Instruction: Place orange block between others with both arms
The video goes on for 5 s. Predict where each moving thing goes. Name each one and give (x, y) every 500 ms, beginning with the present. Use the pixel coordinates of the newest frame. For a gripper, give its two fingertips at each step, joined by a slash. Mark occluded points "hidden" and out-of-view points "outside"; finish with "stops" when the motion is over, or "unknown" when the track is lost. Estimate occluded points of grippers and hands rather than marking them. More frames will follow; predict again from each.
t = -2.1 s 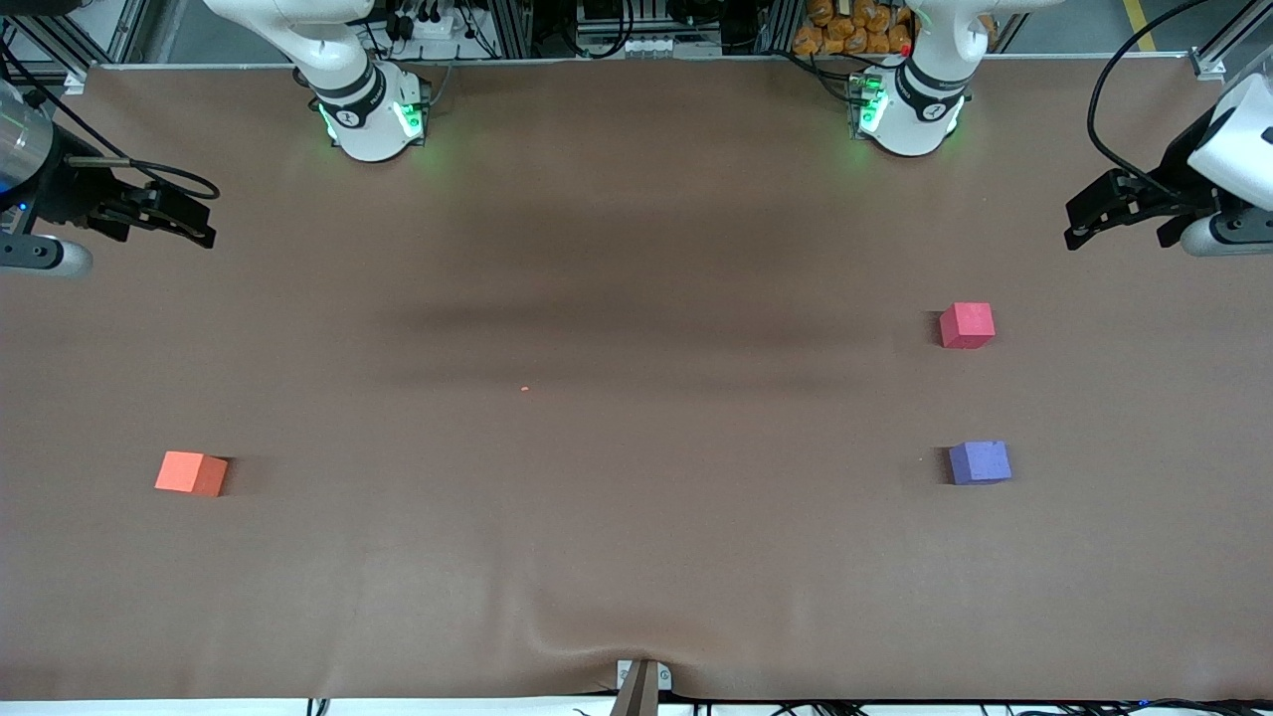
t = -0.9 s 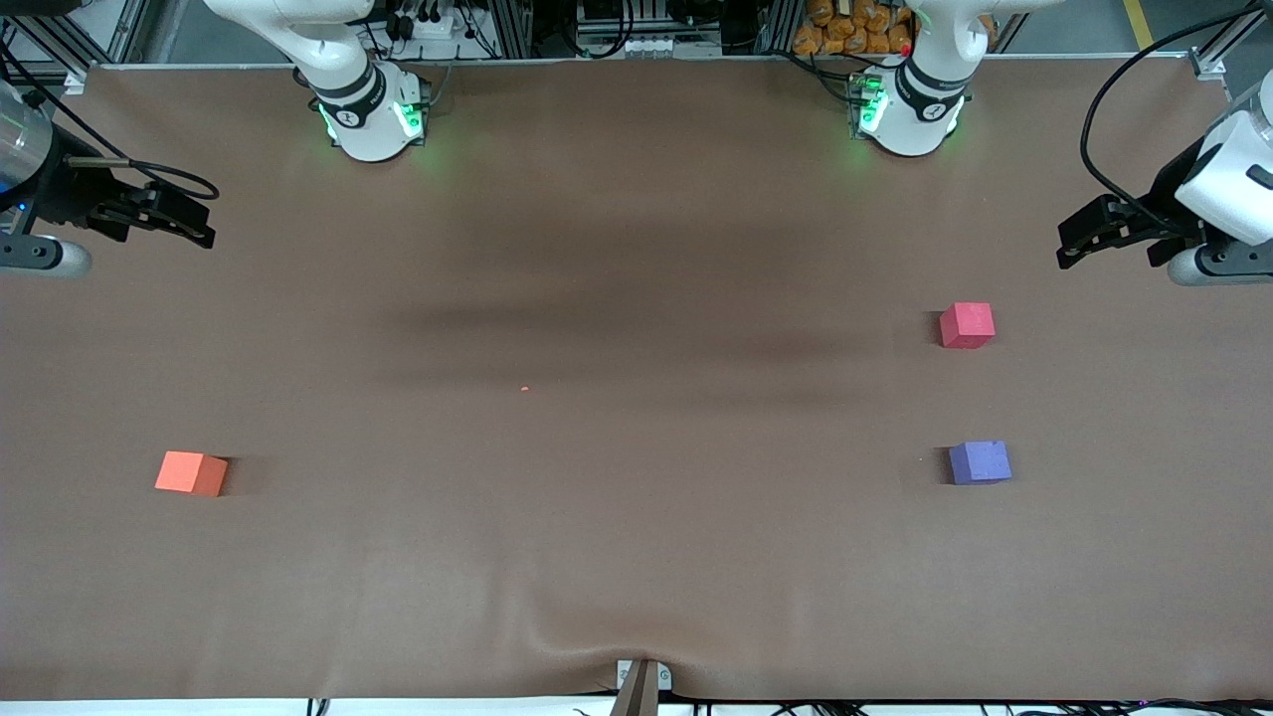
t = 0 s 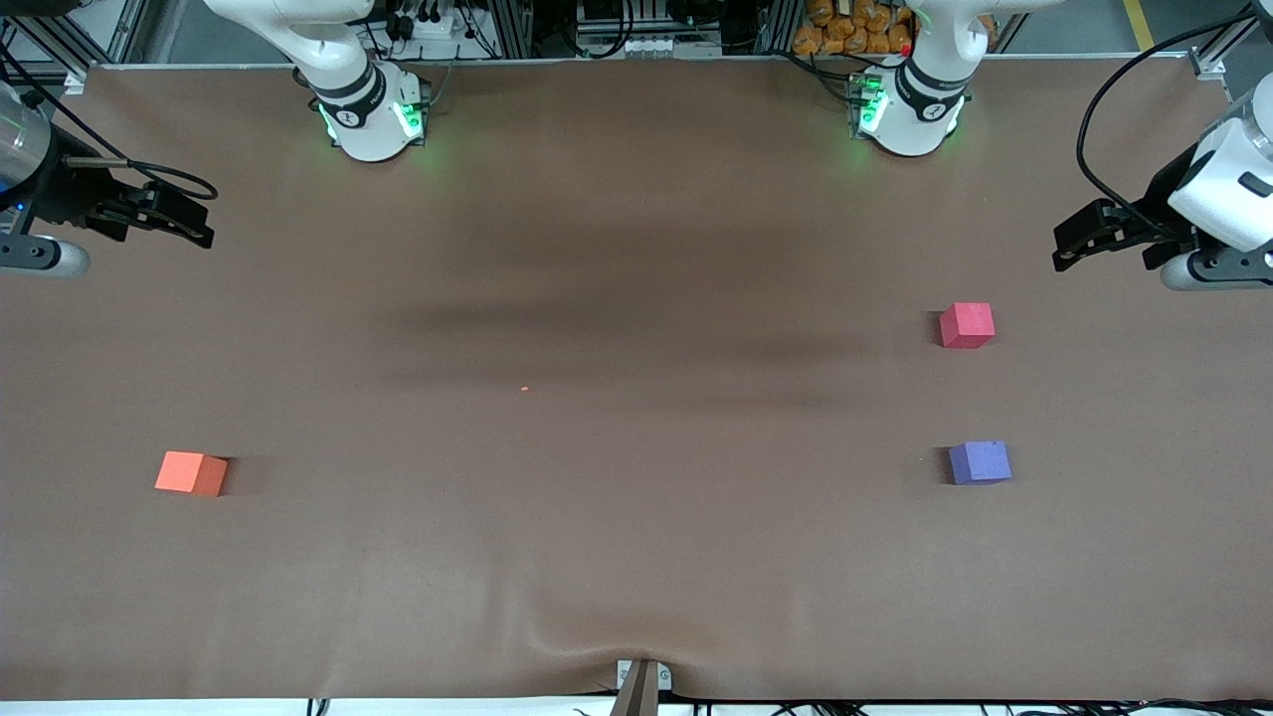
robot's right gripper: (128, 233)/(207, 239) (128, 233)/(207, 239) (128, 233)/(206, 239) (128, 233)/(206, 239) (128, 233)/(206, 239) (130, 235)/(209, 241) (116, 299)/(183, 313) (144, 390)/(200, 402) (161, 444)/(216, 445) (150, 463)/(206, 460) (163, 467)/(201, 465)

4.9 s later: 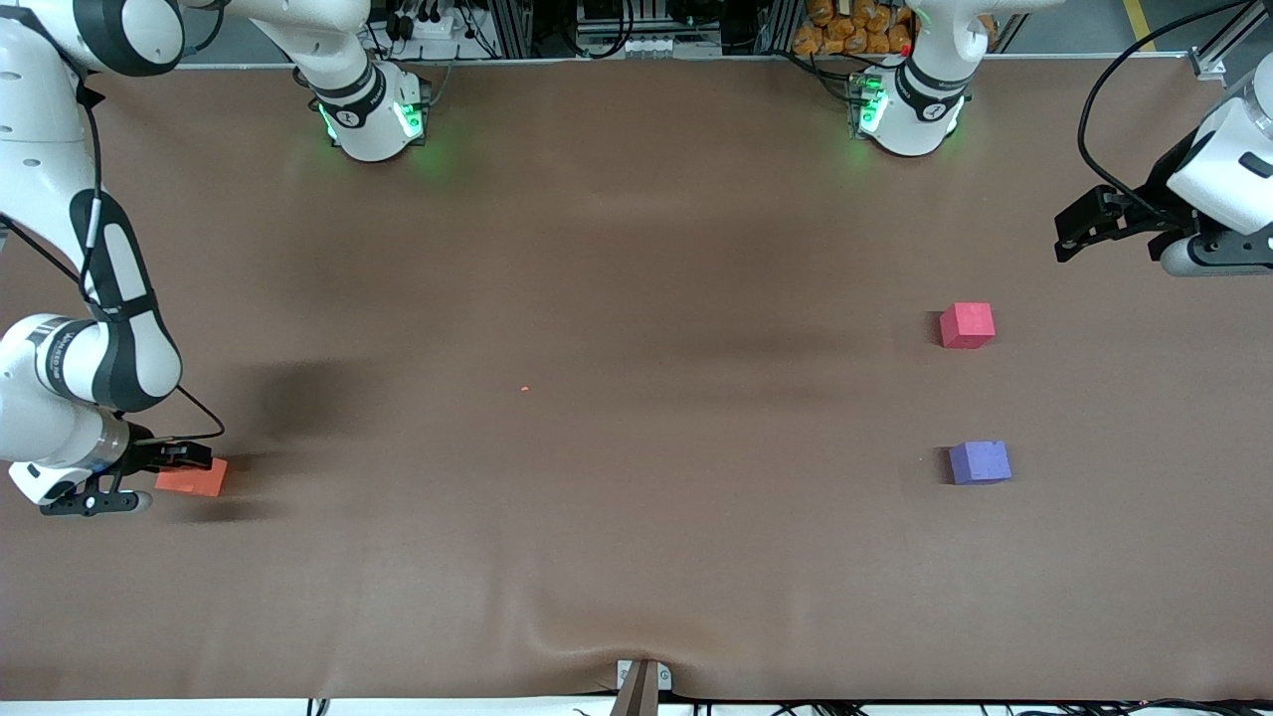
orange block: (193, 473) (244, 464) (295, 454) (428, 415) (567, 374) (612, 376) (639, 384) stops
robot's left gripper: (1061, 256)/(1146, 253) (1063, 256)/(1149, 253) (1067, 256)/(1152, 253) (1068, 251)/(1153, 247) (1063, 250)/(1148, 247) (1047, 276)/(1130, 274) (1014, 321)/(1093, 322) (1005, 330)/(1084, 332) (946, 327)/(1023, 331) (758, 369)/(825, 367) (638, 394)/(694, 382)
robot's right gripper: (156, 466)/(203, 463) (178, 464)/(208, 463) (263, 452)/(295, 445) (431, 413)/(463, 412) (559, 376)/(591, 373) (613, 355)/(644, 351) (619, 379)/(652, 376) (578, 380)/(635, 380) (443, 383)/(508, 382) (318, 362)/(388, 355) (259, 316)/(333, 306)

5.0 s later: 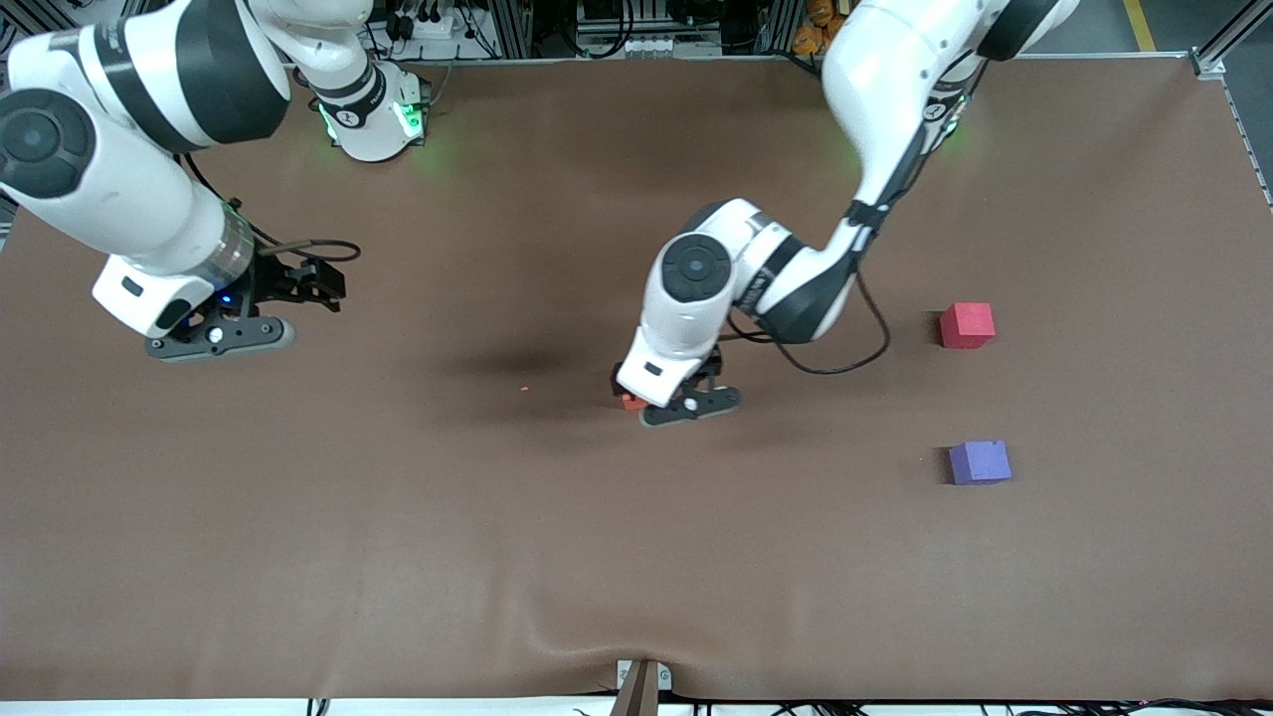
orange block: (639, 384) (639, 384) (639, 384) (639, 384) (639, 384) (698, 436) (863, 433) (940, 421) (967, 404) (990, 390) (987, 390)
robot's left gripper: (634, 394)/(690, 381) (624, 393)/(677, 380) (618, 395)/(670, 382) (613, 387)/(664, 376) (625, 391)/(657, 385) (681, 434)/(715, 427) (852, 437)/(890, 434) (972, 413)/(1009, 415) (994, 403)/(1026, 406) (979, 389)/(1010, 391) (974, 389)/(1005, 391)
robot's right gripper: (257, 316)/(331, 305) (141, 313)/(225, 287) (150, 292)/(208, 279) (151, 291)/(210, 279) (139, 276)/(202, 264) (140, 273)/(210, 260) (93, 243)/(179, 231) (78, 242)/(163, 234) (83, 245)/(164, 241) (89, 249)/(170, 245) (124, 266)/(202, 259)

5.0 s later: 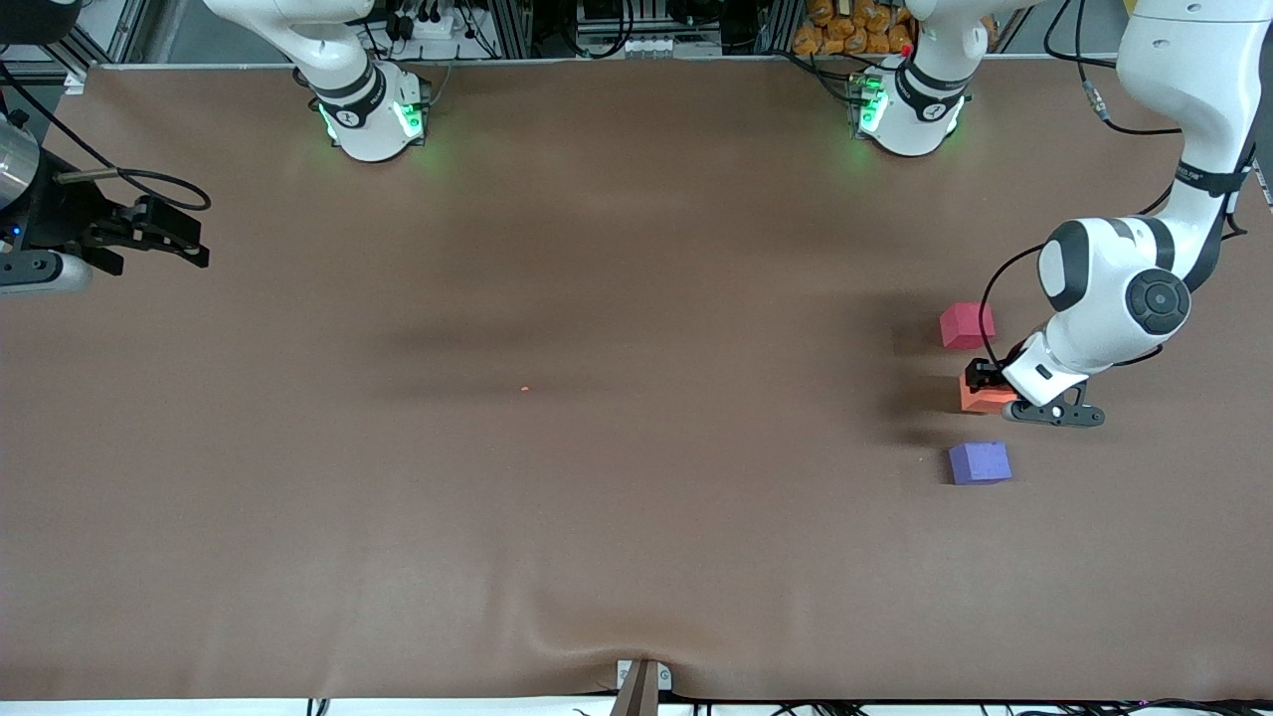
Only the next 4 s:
robot's left gripper: (974, 389)/(1004, 391) (967, 390)/(997, 393) (961, 391)/(991, 394) (959, 391)/(988, 394) (955, 395)/(1007, 399) (1012, 387)/(1075, 391) (1093, 332)/(1173, 336) (1096, 290)/(1186, 296) (1092, 274)/(1177, 274)

